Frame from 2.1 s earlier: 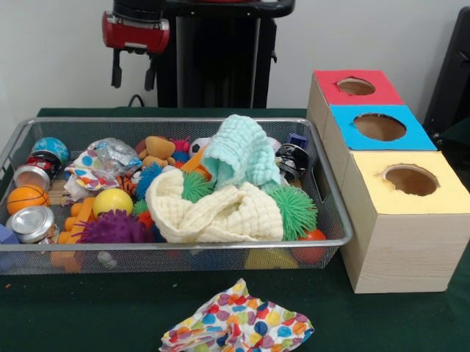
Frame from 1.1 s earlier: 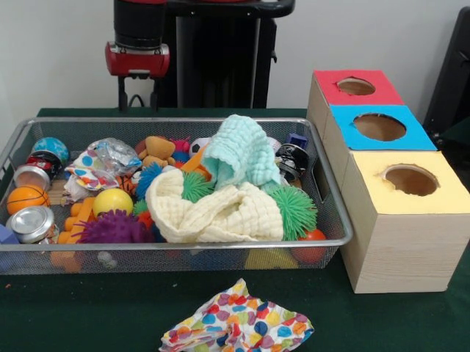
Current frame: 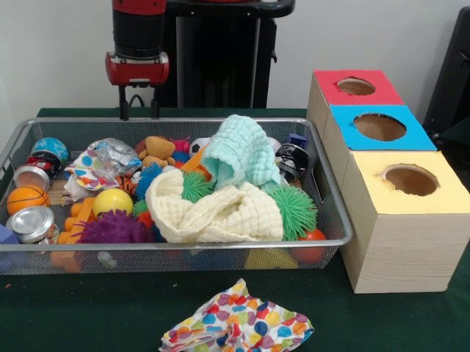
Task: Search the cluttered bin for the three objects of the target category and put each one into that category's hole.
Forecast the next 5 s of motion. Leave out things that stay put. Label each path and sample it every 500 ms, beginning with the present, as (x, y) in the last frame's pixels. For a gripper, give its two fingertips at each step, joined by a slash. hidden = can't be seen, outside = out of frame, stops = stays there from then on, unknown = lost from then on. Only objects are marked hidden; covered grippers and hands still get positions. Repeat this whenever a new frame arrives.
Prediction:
crushed clear plastic bottle: (116, 156) (116, 156) (116, 156) (116, 156) (116, 156) (116, 156) (116, 156) (116, 156) (118, 170) (116, 165) (115, 161)
crumpled polka-dot wrapper: (90, 172) (90, 172) (90, 172) (90, 172) (90, 172) (90, 172) (90, 172) (90, 172) (83, 180) (70, 186) (72, 186)
crushed beige can: hidden hidden hidden hidden hidden hidden hidden hidden (104, 150) (90, 153) (88, 154)
gripper: (149, 119)/(126, 120) (148, 119)/(126, 121) (149, 118)/(126, 121) (149, 118)/(126, 121) (149, 118)/(126, 121) (135, 116)/(111, 118) (119, 108)/(93, 107) (119, 133)/(94, 133) (124, 163)/(99, 165) (115, 176)/(91, 179) (117, 180)/(93, 183)

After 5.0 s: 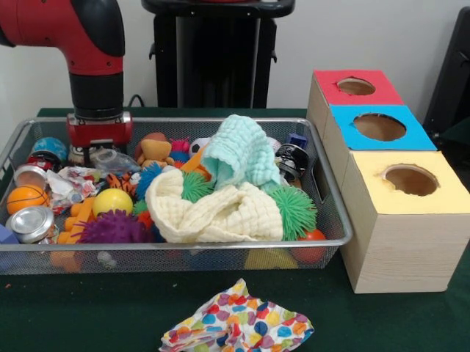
crushed clear plastic bottle: (115, 161) (121, 155) (116, 174) (111, 176) stops
gripper: (117, 180)/(93, 183) (124, 175)/(99, 178) (124, 159)/(99, 161) (116, 152)/(89, 153) (125, 156)/(99, 158) (156, 161)/(132, 165) (171, 162)/(148, 166) (145, 158)/(121, 160) (119, 149)/(93, 150) (125, 155)/(99, 156) (136, 159)/(111, 161)

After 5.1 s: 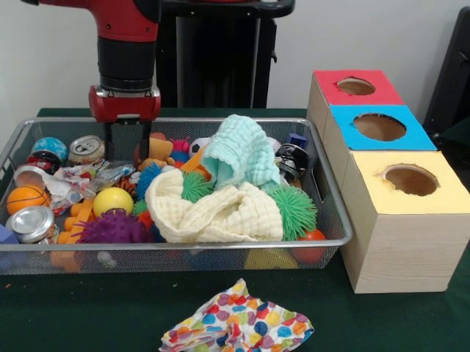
crushed clear plastic bottle: (111, 176) (109, 178) (84, 184) (76, 185) (72, 187) (57, 194) stops
striped plush tiger: (125, 184) (125, 186) (122, 185) (120, 185) (112, 186) (107, 182) stops
gripper: (136, 159)/(111, 161) (138, 166)/(114, 169) (134, 179)/(109, 181) (128, 181)/(103, 184) (117, 181)/(91, 183) (85, 172)/(58, 172) (67, 157)/(37, 156) (73, 161)/(44, 161) (96, 175)/(68, 175) (93, 160)/(65, 161) (67, 137)/(37, 136)

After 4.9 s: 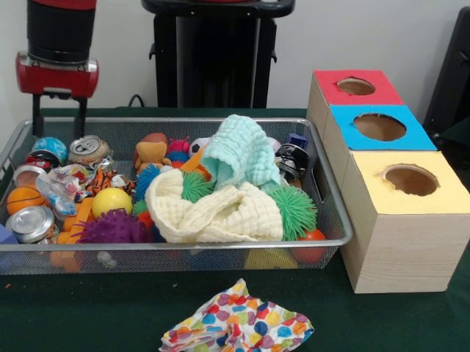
gripper: (68, 137)/(37, 136) (57, 120)/(27, 117) (73, 117)/(43, 115) (91, 111)/(59, 110) (95, 110)/(64, 111) (75, 136)/(43, 140) (64, 159)/(30, 165) (60, 185)/(25, 193) (69, 204)/(35, 213) (58, 205)/(25, 214) (38, 200)/(4, 208)

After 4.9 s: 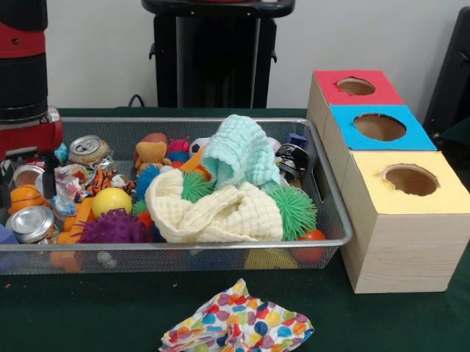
gripper: (41, 201)/(8, 210) (31, 197)/outside (57, 186)/(27, 195) (77, 176)/(49, 185) (79, 177)/(53, 187) (70, 172)/(42, 181) (48, 159)/(18, 167) (42, 153)/(11, 159) (58, 163)/(28, 170) (77, 175)/(49, 184) (91, 191)/(64, 201)

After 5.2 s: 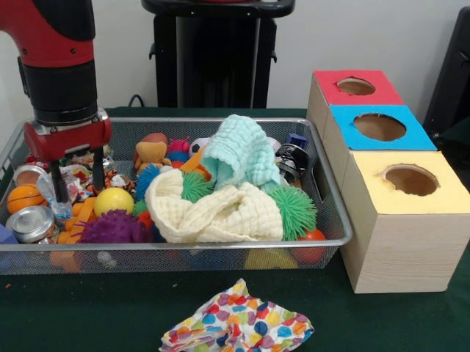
crushed clear plastic bottle: (55, 196) (55, 196) (55, 196) (55, 196) (56, 197) (56, 197) (56, 196) (55, 196) (54, 196) (53, 202) (52, 208)
crushed silver can: (33, 226) (33, 226) (33, 226) (33, 226) (33, 226) (33, 226) (33, 226) (33, 226) (33, 226) (32, 227) (22, 226)
gripper: (93, 193)/(66, 203) (78, 180)/(49, 189) (58, 164)/(27, 170) (68, 170)/(37, 177) (78, 177)/(49, 185) (77, 186)/(48, 195) (71, 198)/(41, 207) (69, 202)/(40, 211) (57, 201)/(28, 210) (59, 207)/(30, 216) (58, 217)/(29, 226)

